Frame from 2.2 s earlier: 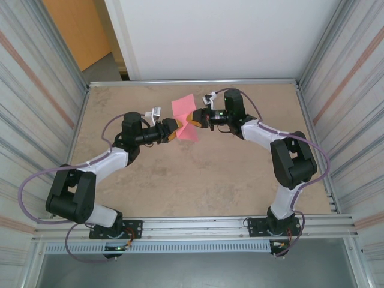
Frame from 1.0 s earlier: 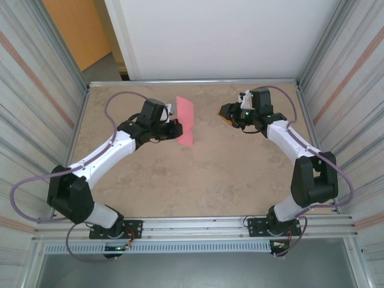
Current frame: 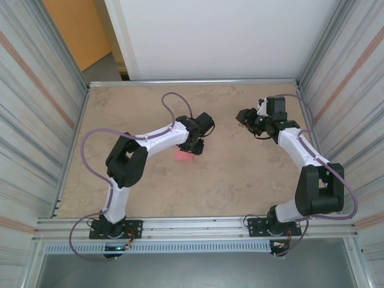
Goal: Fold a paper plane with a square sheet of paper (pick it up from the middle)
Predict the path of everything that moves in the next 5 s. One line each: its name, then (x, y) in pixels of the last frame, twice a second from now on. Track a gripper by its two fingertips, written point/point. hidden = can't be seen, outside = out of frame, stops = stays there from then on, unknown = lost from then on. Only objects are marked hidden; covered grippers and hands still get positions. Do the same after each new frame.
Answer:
pink paper sheet: (188, 144) (187, 145) (187, 145) (191, 147) (194, 148) stops
robot's left gripper: (188, 149)/(195, 150) (164, 142)/(179, 137) (159, 152)/(174, 143) (166, 151)/(179, 142) (176, 159)/(187, 152) (179, 161)/(186, 156) (180, 163)/(185, 159) (183, 160)/(188, 156) (186, 153)/(190, 150) stops
robot's right gripper: (236, 117)/(241, 122) (207, 132)/(213, 135) (187, 147)/(192, 149) (192, 154)/(198, 155) (196, 149)/(200, 150) (198, 152)/(202, 153) (199, 152)/(202, 153) (199, 152)/(202, 153) (199, 152)/(202, 153) (198, 151)/(202, 152) (194, 148)/(203, 147)

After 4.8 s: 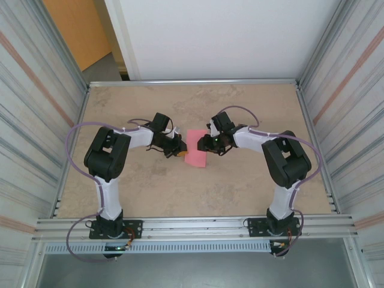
pink paper sheet: (196, 148) (196, 148) (196, 148) (196, 148) (194, 148) (192, 149) (191, 150) (189, 152) stops
robot's left gripper: (188, 152)/(188, 152) (188, 152)/(188, 152) (188, 151)/(188, 151) (188, 151)/(188, 151) (185, 150)/(186, 148) (176, 145)/(178, 142) (178, 141)/(180, 138) (184, 144)/(186, 142) (182, 148)/(184, 147) stops
robot's right gripper: (198, 148)/(205, 149) (188, 161)/(197, 155) (188, 164)/(196, 156) (190, 159)/(195, 154) (191, 160)/(192, 159) (190, 160)/(190, 160) (187, 166)/(187, 165) (188, 167)/(188, 167) (191, 165)/(191, 165) stops

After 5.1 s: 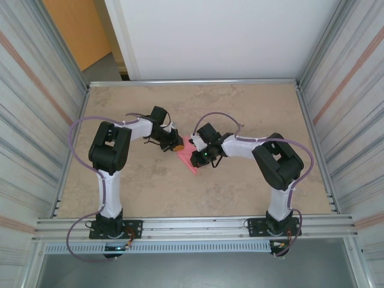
robot's left gripper: (183, 148)/(184, 147) (183, 148)/(184, 147) (183, 148)/(184, 147) (183, 148)/(184, 147) (183, 147)/(184, 146) (181, 146)/(183, 144) (185, 157)/(187, 156) (186, 158)/(187, 157) (186, 160)/(187, 159) (186, 160)/(187, 159) (186, 156)/(187, 155)

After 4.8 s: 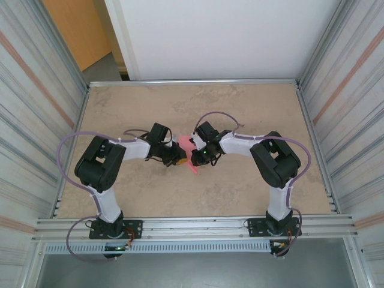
robot's left gripper: (186, 160)/(188, 159) (184, 146)/(185, 145) (185, 146)/(187, 145) (186, 146)/(187, 145) (186, 146)/(187, 145) (184, 140)/(186, 139) (188, 156)/(189, 155) (188, 158)/(189, 157) (187, 160)/(188, 159) stops
robot's right gripper: (193, 163)/(194, 163) (194, 163)/(194, 162) (194, 163)/(195, 162) (194, 162)/(195, 162) (195, 163)/(195, 162) (195, 163)/(195, 163) (195, 163)/(195, 163) (195, 163)/(195, 163) (194, 163)/(196, 162) (193, 163)/(196, 162) (198, 153)/(201, 153)

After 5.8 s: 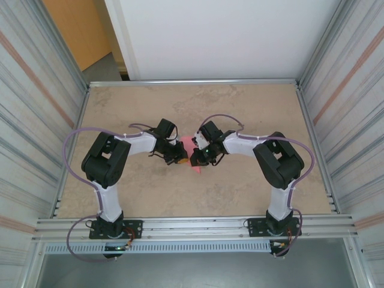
robot's left gripper: (187, 160)/(187, 160) (187, 160)/(188, 160) (187, 160)/(188, 160) (187, 160)/(188, 160) (188, 160)/(188, 160) (188, 160)/(188, 160) (188, 160)/(188, 160) (189, 158)/(190, 158) (193, 162)/(193, 162) (186, 156)/(186, 156) (178, 149)/(178, 149)
robot's right gripper: (191, 165)/(192, 165) (190, 164)/(191, 164) (191, 165)/(192, 165) (192, 165)/(193, 165) (197, 169)/(198, 169) (203, 173)/(204, 173) (196, 166)/(196, 166) (197, 169)/(197, 168) (197, 169)/(197, 169) (197, 169)/(198, 169) (197, 166)/(199, 166)

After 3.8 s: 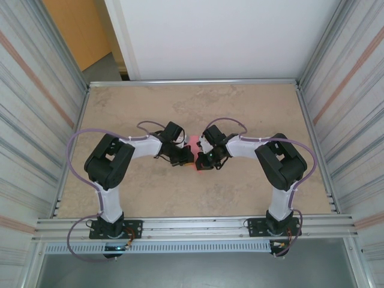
robot's left gripper: (193, 162)/(194, 162) (190, 160)/(191, 160) (179, 152)/(180, 151) (172, 142)/(178, 139) (171, 151)/(180, 145) (171, 157)/(183, 146) (177, 159)/(186, 150) (180, 151)/(185, 146) (179, 153)/(183, 149) (180, 156)/(184, 152) (178, 155)/(182, 152)
robot's right gripper: (197, 169)/(197, 168) (197, 169)/(198, 169) (197, 168)/(198, 168) (192, 153)/(199, 154) (189, 152)/(196, 154) (193, 153)/(198, 154) stops

